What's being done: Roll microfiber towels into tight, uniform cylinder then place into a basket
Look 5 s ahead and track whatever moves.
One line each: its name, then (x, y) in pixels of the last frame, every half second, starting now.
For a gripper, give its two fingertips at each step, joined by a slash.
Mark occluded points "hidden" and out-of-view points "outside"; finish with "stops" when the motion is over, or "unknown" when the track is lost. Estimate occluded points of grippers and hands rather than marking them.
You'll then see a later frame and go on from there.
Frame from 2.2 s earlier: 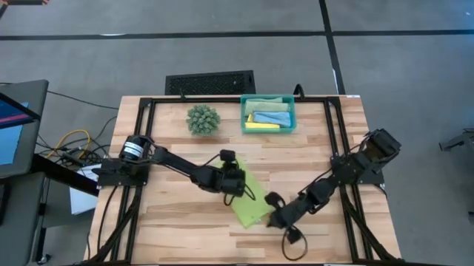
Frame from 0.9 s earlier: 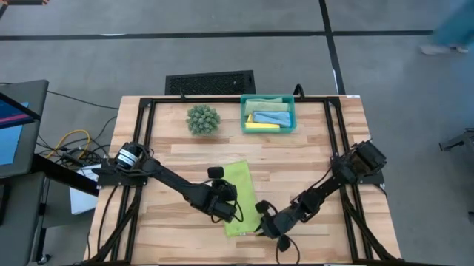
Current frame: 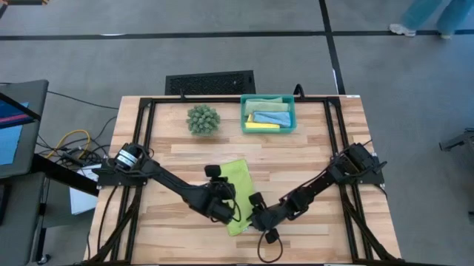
robot's left gripper: (229, 178)/(229, 179) (223, 177)/(223, 177) (226, 174)/(226, 175) (215, 172)/(215, 172) (220, 175)/(220, 175) (225, 175)/(225, 175) (239, 209)/(239, 210) (246, 217)/(244, 225) (243, 214)/(242, 223) (239, 211)/(238, 218) (234, 201)/(234, 207)
robot's right gripper: (250, 222)/(247, 216) (254, 228)/(249, 217) (250, 225)/(247, 220) (251, 227)/(250, 226) (252, 226)/(252, 225) (252, 227)/(252, 226) (249, 222)/(248, 220) (249, 219)/(246, 211) (246, 218)/(244, 212) (245, 215)/(243, 209) (243, 210)/(242, 205)

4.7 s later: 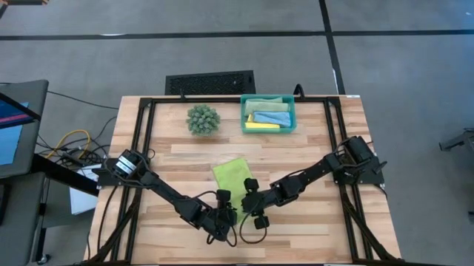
lime green microfiber towel: (238, 190) (238, 191) (238, 191) (238, 192) (238, 195) (239, 199) (238, 195) stops
robot's left gripper: (237, 210)/(237, 217) (241, 213)/(241, 220) (242, 219)/(240, 225) (241, 218)/(239, 225) (239, 215)/(238, 222) (239, 214)/(238, 220) (242, 222)/(240, 228) (245, 219)/(243, 226) (242, 215)/(241, 222) (235, 210)/(235, 217) (233, 209)/(233, 216)
robot's right gripper: (243, 212)/(242, 206) (245, 208)/(243, 202) (254, 227)/(251, 222) (250, 231)/(244, 222) (248, 224)/(248, 224) (252, 231)/(251, 231) (245, 217)/(245, 217) (243, 216)/(243, 215) (242, 217)/(241, 216) (241, 218)/(238, 210) (244, 207)/(242, 200)

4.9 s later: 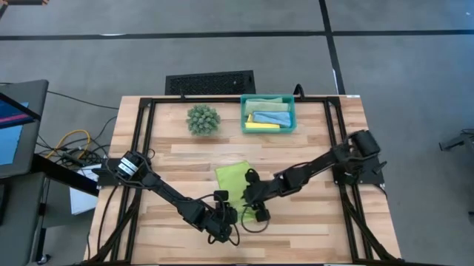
lime green microfiber towel: (238, 192) (238, 192) (238, 190) (239, 189) (239, 188) (239, 187) (241, 187) (244, 187) (246, 188) stops
robot's left gripper: (232, 209)/(232, 216) (233, 209)/(233, 216) (233, 209)/(233, 216) (234, 200)/(235, 206) (237, 202)/(238, 208) (235, 199)/(236, 206) (235, 199)/(236, 206) (232, 202)/(232, 208) (236, 201)/(236, 207) (232, 200)/(232, 206) (239, 203)/(239, 209)
robot's right gripper: (242, 206)/(240, 199) (262, 230)/(260, 226) (255, 211)/(254, 210) (256, 212)/(255, 210) (256, 213)/(255, 212) (255, 206)/(255, 205) (257, 207)/(256, 206) (258, 211)/(258, 209) (257, 213)/(256, 205) (263, 206)/(263, 205) (264, 208)/(264, 207)

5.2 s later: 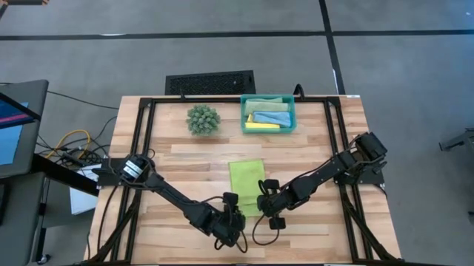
lime green microfiber towel: (248, 188) (249, 189) (250, 190) (250, 190) (250, 190) (250, 190) (251, 198) (250, 205) (251, 204) (250, 199) (249, 200)
robot's left gripper: (242, 210)/(241, 216) (241, 212)/(239, 219) (239, 214)/(238, 216) (239, 215)/(239, 215) (239, 215)/(239, 216) (245, 214)/(244, 217) (244, 208)/(244, 213) (243, 216)/(241, 221) (246, 216)/(245, 220) (250, 219)/(249, 225) (246, 215)/(245, 224)
robot's right gripper: (264, 208)/(264, 208) (264, 209)/(264, 208) (266, 214)/(265, 208) (258, 230)/(254, 223) (252, 219)/(249, 210) (253, 215)/(252, 215) (258, 225)/(258, 225) (260, 229)/(260, 229) (259, 223)/(258, 222) (256, 220)/(255, 220) (254, 218)/(253, 217)

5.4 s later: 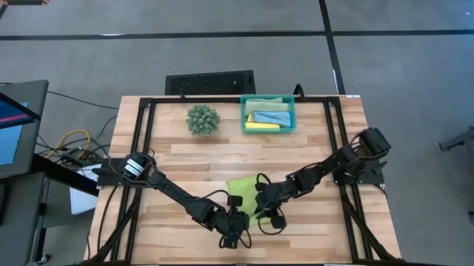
lime green microfiber towel: (249, 201) (248, 203) (249, 206) (251, 208) (255, 213) (254, 211) (254, 211) (254, 211) stops
robot's left gripper: (245, 222)/(245, 224) (243, 223)/(243, 223) (239, 232)/(239, 233) (239, 225)/(239, 226) (240, 234)/(240, 234) (244, 227)/(244, 228) (250, 223)/(248, 232) (251, 229)/(250, 236) (253, 233)/(253, 233) (255, 236)/(255, 237) (257, 236)/(256, 238)
robot's right gripper: (256, 219)/(254, 214) (269, 226)/(266, 218) (267, 232)/(267, 230) (268, 224)/(268, 223) (274, 236)/(273, 235) (275, 229)/(275, 228) (274, 227)/(274, 227) (274, 228)/(274, 227) (275, 233)/(272, 228) (285, 237)/(281, 230) (278, 244)/(274, 235)

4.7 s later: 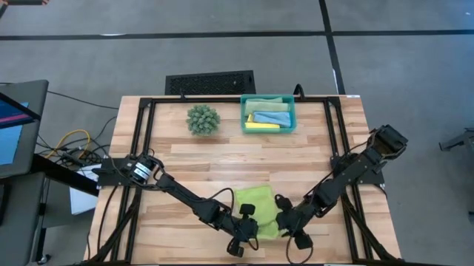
robot's left gripper: (256, 236)/(255, 237) (257, 234)/(256, 240) (257, 230)/(255, 237) (256, 229)/(255, 237) (256, 230)/(255, 238) (254, 236)/(253, 244) (250, 219)/(250, 227) (250, 222)/(250, 229) (246, 223)/(246, 230) (254, 231)/(253, 234) (246, 219)/(246, 221)
robot's right gripper: (283, 236)/(280, 229) (280, 232)/(277, 223) (279, 245)/(275, 237) (266, 239)/(263, 228) (266, 243)/(262, 235) (261, 238)/(260, 235) (267, 243)/(266, 243) (262, 229)/(260, 226) (259, 225)/(256, 216) (272, 233)/(269, 226) (267, 220)/(266, 218)

